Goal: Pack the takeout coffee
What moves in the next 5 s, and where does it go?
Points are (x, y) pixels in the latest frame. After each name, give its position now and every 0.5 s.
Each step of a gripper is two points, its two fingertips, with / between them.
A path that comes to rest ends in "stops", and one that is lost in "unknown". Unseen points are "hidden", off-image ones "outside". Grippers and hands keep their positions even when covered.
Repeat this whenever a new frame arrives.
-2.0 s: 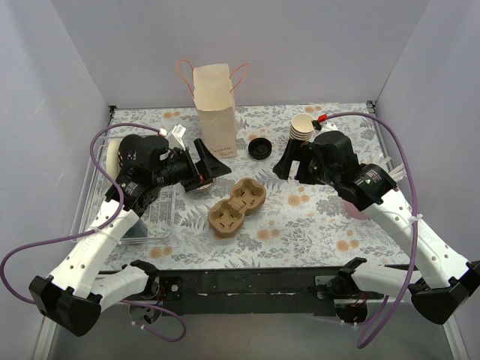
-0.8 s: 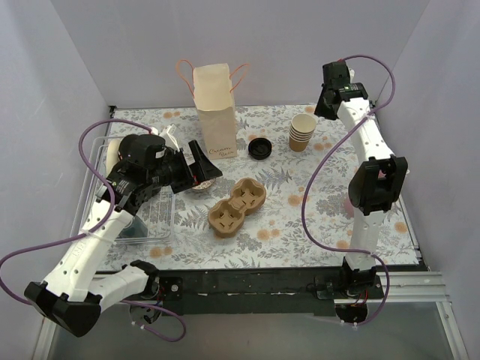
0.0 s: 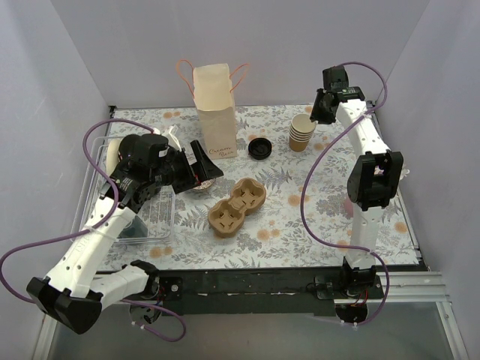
brown paper cup: (302, 128) (302, 128) (300, 127) (299, 128) (297, 130) (299, 126) (304, 103) (298, 126) (286, 192) (284, 214) (285, 215)
robot's right gripper: (314, 120)/(319, 122) (314, 123)/(317, 124) (314, 122)/(314, 122) (315, 122)/(315, 122) (311, 125)/(311, 125) (313, 124)/(313, 124) (317, 110)/(317, 110) (328, 102)/(328, 102) (300, 184)/(300, 184) (298, 204)/(298, 204) (294, 199)/(303, 200)

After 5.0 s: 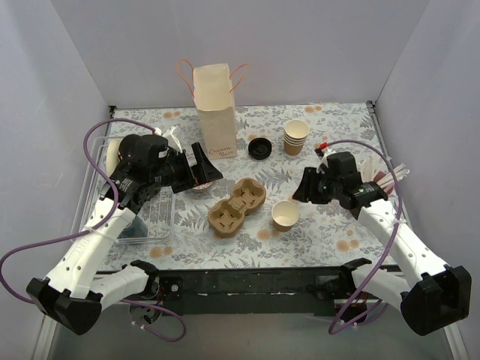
black plastic lid: (259, 148) (259, 148) (259, 148) (259, 148) (259, 148) (259, 148) (259, 147) (258, 144) (261, 132) (256, 174) (252, 177)
robot's left gripper: (200, 183)/(222, 175) (205, 187)/(228, 182) (197, 188)/(221, 183) (196, 189)/(220, 184) (196, 190)/(220, 185) (196, 190)/(220, 185) (196, 190)/(221, 185) (197, 189)/(221, 184) (201, 181)/(227, 175) (221, 162)/(244, 153) (232, 171)/(249, 163)
robot's right gripper: (294, 196)/(303, 196) (278, 148)/(287, 147) (263, 135)/(271, 135) (266, 142)/(273, 141) (267, 144)/(274, 143) (269, 148)/(274, 147) (270, 145)/(271, 145) (269, 142)/(270, 142) (273, 130)/(275, 130) (266, 170)/(267, 169) (261, 174)/(262, 174)

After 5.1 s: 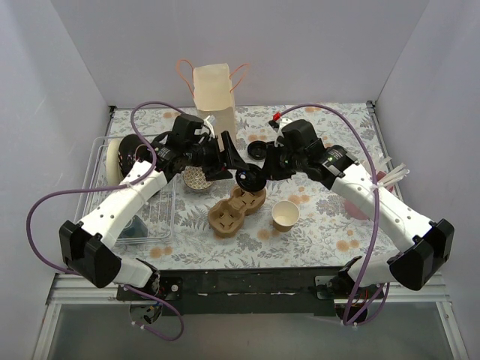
black plastic lid: (251, 177) (251, 176) (251, 176) (252, 176) (253, 176) (255, 172) (271, 167) (261, 196) (257, 201) stops
robot's left gripper: (233, 176)/(248, 168) (239, 178)/(243, 175) (241, 180)/(245, 178) (241, 179)/(245, 177) (242, 180)/(246, 177) (237, 163)/(254, 151) (208, 155)/(229, 149) (223, 164)/(234, 187) (249, 185)/(245, 212) (255, 189)/(252, 208) (256, 188)/(254, 206)
robot's right gripper: (261, 174)/(262, 174) (259, 173)/(260, 173) (261, 176)/(275, 164) (245, 207)/(250, 184) (247, 188)/(249, 178) (245, 187)/(247, 185) (267, 174)/(269, 173) (260, 194)/(260, 193) (256, 198)/(255, 198) stops

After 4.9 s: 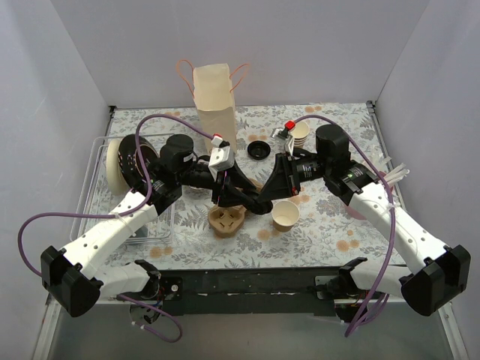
black plastic lid: (257, 202) (259, 207) (260, 201) (267, 197) (286, 203) (289, 203) (294, 210) (296, 213) stops
robot's left gripper: (256, 189)/(255, 202) (257, 196)/(254, 211) (258, 196)/(257, 203) (266, 188)/(269, 190) (286, 199)/(290, 197) (285, 201)/(291, 198) (283, 205)/(289, 203) (279, 207)/(286, 205) (282, 206)/(291, 204) (281, 208)/(290, 208) (285, 208)/(288, 208)
robot's right gripper: (256, 198)/(256, 197) (258, 202)/(258, 201) (258, 198)/(257, 195) (285, 157)/(299, 155) (298, 188)/(314, 190) (299, 204)/(312, 207) (299, 206)/(310, 208) (302, 204)/(312, 206) stops

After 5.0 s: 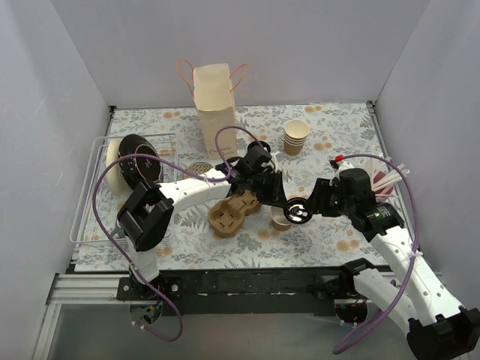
black plastic lid: (299, 211) (301, 202) (298, 199) (309, 183) (308, 184) (306, 188) (292, 196) (276, 208) (279, 211) (282, 211) (283, 212)
robot's left gripper: (286, 207)/(289, 207) (289, 199)/(291, 199) (284, 198)/(287, 198) (295, 179)/(298, 178) (294, 185)/(296, 183) (293, 185)/(297, 182) (255, 141)/(268, 134) (234, 176)/(246, 184) (248, 194)/(258, 204) (258, 202)/(267, 212) (257, 207)/(267, 216)
robot's right gripper: (304, 204)/(316, 205) (307, 196)/(323, 179) (308, 209)/(314, 187) (309, 207)/(312, 186) (309, 200)/(309, 185) (303, 196)/(304, 190) (288, 200)/(290, 195) (275, 201)/(277, 199) (277, 205)/(278, 205) (279, 204)/(281, 205) (280, 204)/(282, 205)

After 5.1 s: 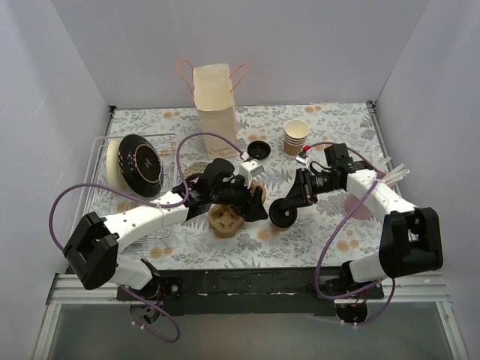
black plastic lid: (283, 212) (283, 213) (283, 212) (284, 210) (284, 209) (284, 209) (284, 211) (284, 214) (271, 238) (258, 265) (259, 267)
robot's left gripper: (258, 207)/(268, 216) (260, 209)/(269, 218) (261, 211)/(271, 221) (261, 214)/(271, 223) (261, 216)/(271, 224) (263, 213)/(273, 221) (266, 213)/(275, 220) (266, 213)/(275, 220) (268, 212)/(277, 220) (264, 208)/(274, 215) (259, 248)/(267, 262)
robot's right gripper: (281, 205)/(282, 206) (281, 206)/(283, 207) (281, 205)/(283, 206) (282, 202)/(284, 203) (282, 201)/(284, 202) (282, 202)/(283, 203) (282, 203)/(283, 205) (282, 203)/(283, 205) (283, 201)/(285, 204) (291, 181)/(296, 181) (308, 173)/(315, 173)

